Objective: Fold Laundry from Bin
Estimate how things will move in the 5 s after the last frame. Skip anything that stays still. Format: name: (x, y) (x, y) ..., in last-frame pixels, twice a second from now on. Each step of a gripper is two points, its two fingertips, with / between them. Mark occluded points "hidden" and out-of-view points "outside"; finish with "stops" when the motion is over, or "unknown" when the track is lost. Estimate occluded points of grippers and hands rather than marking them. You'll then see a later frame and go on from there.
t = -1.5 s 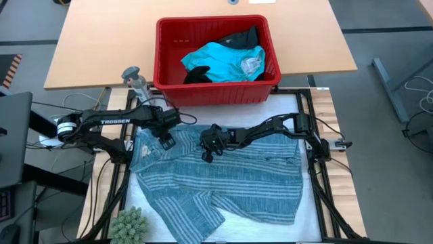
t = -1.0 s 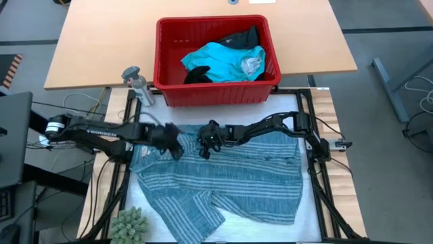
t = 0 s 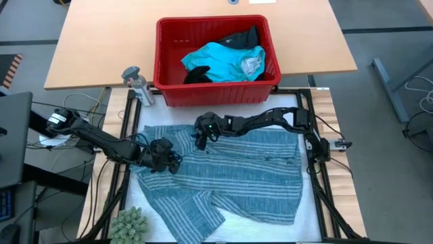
left gripper: (176, 163)/(181, 157) (177, 162)/(181, 157) (177, 162)/(181, 158) (178, 162)/(181, 159) (170, 155)/(173, 148) (172, 159)/(177, 150) (171, 160)/(175, 154) (170, 161)/(173, 157) (170, 161)/(173, 157) (168, 153)/(171, 146) (161, 150)/(164, 141)
right gripper: (193, 138)/(194, 134) (195, 137)/(196, 134) (197, 136)/(198, 133) (199, 136)/(200, 133) (200, 142)/(200, 138) (199, 142)/(200, 137) (199, 142)/(200, 138) (200, 142)/(201, 138) (204, 141)/(206, 136) (199, 145)/(201, 140) (198, 146)/(199, 140)

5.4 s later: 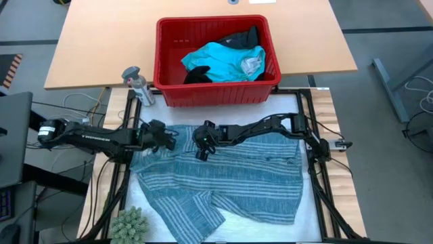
left gripper: (154, 151)/(159, 143) (156, 147)/(160, 144) (156, 145)/(159, 144) (157, 144)/(160, 143) (158, 142)/(161, 140) stops

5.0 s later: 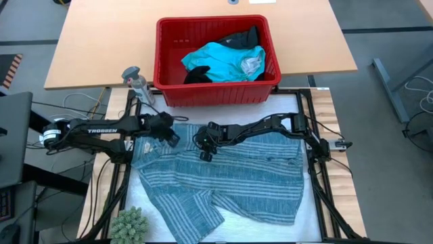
left gripper: (159, 141)/(164, 139) (161, 154)/(165, 151) (160, 158)/(164, 155) (159, 160)/(163, 157) (158, 159)/(162, 157) (159, 160)/(162, 157) (159, 160)/(162, 157) (160, 171)/(165, 168) (164, 191)/(171, 186) (168, 210)/(178, 204) (168, 223)/(179, 217)
right gripper: (201, 147)/(202, 141) (203, 147)/(205, 141) (216, 145)/(218, 139) (235, 148)/(237, 141) (250, 144)/(253, 136) (269, 154)/(272, 150) (271, 152)/(274, 149) (271, 156)/(273, 152) (272, 167)/(274, 162) (273, 178)/(275, 172) (273, 185)/(275, 178)

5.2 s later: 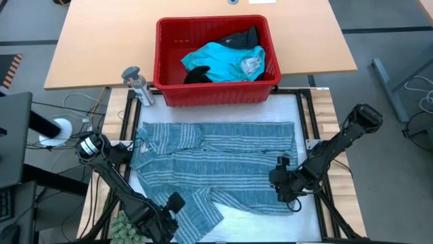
left gripper: (167, 227)/(178, 221) (166, 231)/(177, 225) (168, 231)/(177, 226) (171, 230)/(176, 227) (173, 227)/(176, 225) (172, 221)/(175, 221) (171, 219)/(175, 219) (170, 215)/(173, 215) (168, 210)/(172, 210) (160, 198)/(164, 198) (157, 188)/(160, 188)
right gripper: (273, 186)/(275, 179) (273, 186)/(275, 179) (273, 186)/(275, 179) (273, 186)/(275, 179) (272, 189)/(276, 181) (273, 208)/(282, 204) (272, 214)/(283, 213) (273, 210)/(281, 209) (275, 204)/(279, 204) (274, 198)/(277, 198) (275, 192)/(279, 192)

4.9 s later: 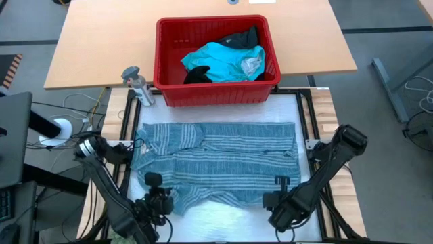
blue striped shirt: (215, 165) (216, 162) (216, 159) (216, 155) (216, 154) stops
left gripper: (158, 191)/(161, 191) (153, 178)/(156, 177) (153, 171)/(157, 171) (155, 166)/(159, 165) (156, 163)/(159, 162) (152, 160)/(156, 158) (152, 158)/(156, 157) (153, 155)/(156, 154) (154, 151)/(158, 150) (155, 150)/(158, 148) (156, 148)/(160, 146)
right gripper: (276, 194)/(279, 194) (272, 185)/(275, 185) (274, 173)/(277, 173) (275, 163)/(278, 163) (274, 156)/(277, 156) (273, 152)/(277, 152) (273, 151)/(276, 152) (272, 150)/(276, 150) (272, 146)/(275, 146) stops

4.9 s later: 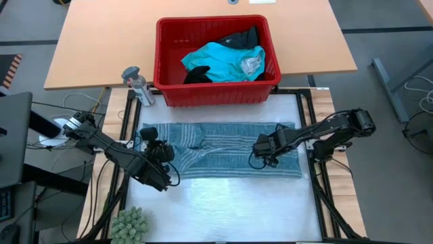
left gripper: (156, 148)/(160, 146) (156, 148)/(160, 146) (154, 146)/(164, 144) (154, 150)/(166, 148) (155, 150)/(166, 147) (153, 147)/(164, 144) (149, 168)/(161, 165) (146, 179)/(158, 178) (147, 179)/(156, 178) (147, 176)/(151, 176) (147, 177)/(151, 177)
right gripper: (271, 144)/(274, 144) (270, 143)/(275, 144) (270, 141)/(279, 144) (263, 149)/(272, 152) (259, 158)/(268, 162) (258, 161)/(267, 164) (258, 161)/(266, 164) (258, 161)/(265, 164) (260, 163)/(263, 164) (263, 166)/(266, 167) (267, 167)/(270, 169)

